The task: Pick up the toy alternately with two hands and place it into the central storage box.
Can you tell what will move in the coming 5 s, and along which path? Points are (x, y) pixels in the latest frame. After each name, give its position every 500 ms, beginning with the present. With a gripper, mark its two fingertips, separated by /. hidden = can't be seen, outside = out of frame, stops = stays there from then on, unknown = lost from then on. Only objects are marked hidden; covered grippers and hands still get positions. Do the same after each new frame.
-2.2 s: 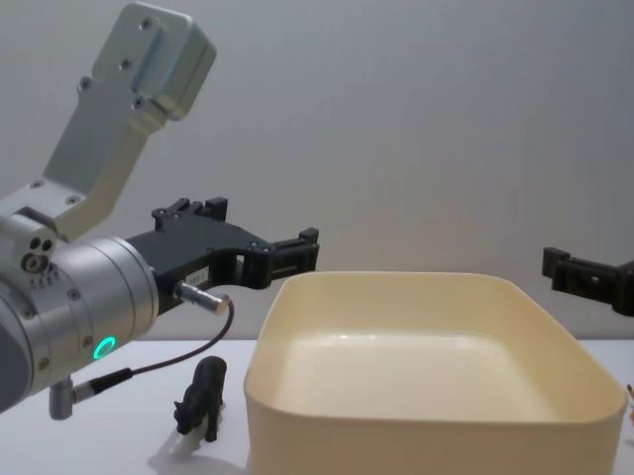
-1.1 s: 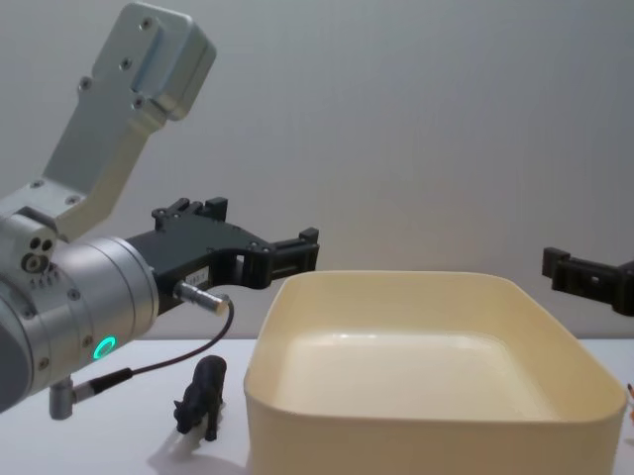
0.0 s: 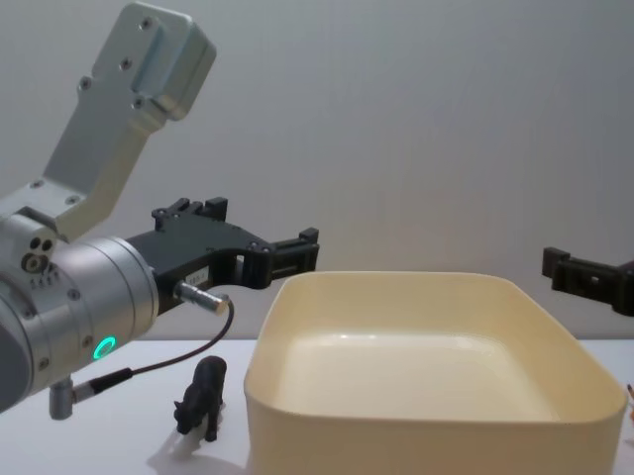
robot's right gripper: (545, 259)/(632, 245) (549, 282)/outside outside outside outside outside outside outside outside outside outside

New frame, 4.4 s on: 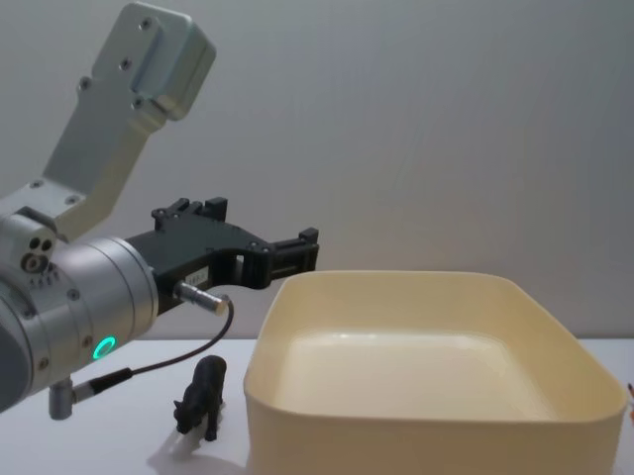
tan toy cow: hidden hidden (606, 218) (445, 344) (375, 386) (368, 388) stops
robot's right gripper: outside outside (598, 231)/(624, 227) (448, 248)/(485, 240) (437, 246)/(501, 232) (573, 240)/outside outside outside outside outside (605, 399)/outside

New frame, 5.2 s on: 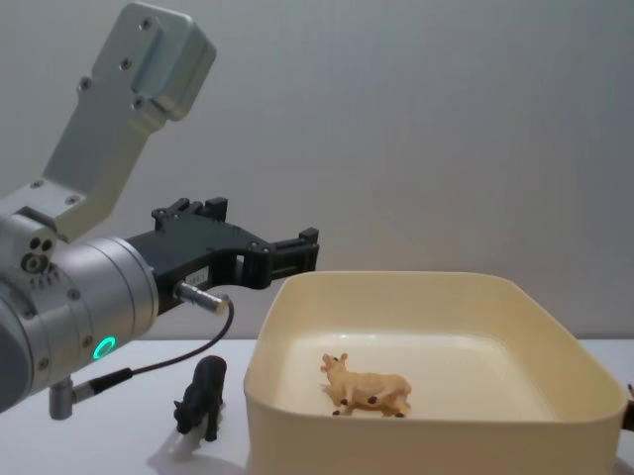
orange toy tiger: (632, 406) (632, 393) (631, 381) (632, 298) (605, 235) (542, 293) (472, 380) (444, 415) stops
robot's left gripper: (218, 212)/(303, 243) (218, 212)/(303, 243) (218, 212)/(303, 243) (218, 212)/(303, 243) (218, 212)/(303, 243) (218, 212)/(303, 243) (218, 212)/(303, 243) (218, 212)/(303, 243) (218, 212)/(303, 243) (218, 212)/(303, 243) (194, 247)/(279, 274)
robot's right gripper: (600, 405)/outside (609, 411)/outside (622, 402)/outside outside (591, 230)/(627, 233) (475, 219)/(518, 220) (419, 218)/(489, 218) (461, 219)/(532, 221) (507, 222)/(581, 226) (521, 223)/(595, 227) (524, 223)/(599, 227)

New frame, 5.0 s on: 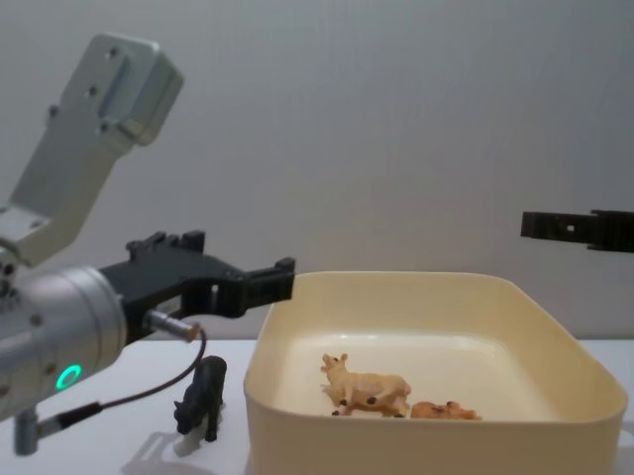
black toy panther: (202, 396) (202, 396) (202, 396) (202, 396) (202, 396) (202, 395) (203, 393) (200, 371) (202, 312) (240, 244) (280, 231)
robot's left gripper: (194, 247)/(279, 274) (153, 294)/(240, 317) (137, 344)/(221, 368) (130, 376)/(209, 398) (145, 383)/(220, 405) (162, 396)/(227, 415) (182, 404)/(214, 413) (182, 393)/(207, 401) (184, 325)/(209, 332) (226, 257)/(248, 265) (271, 233)/(290, 240)

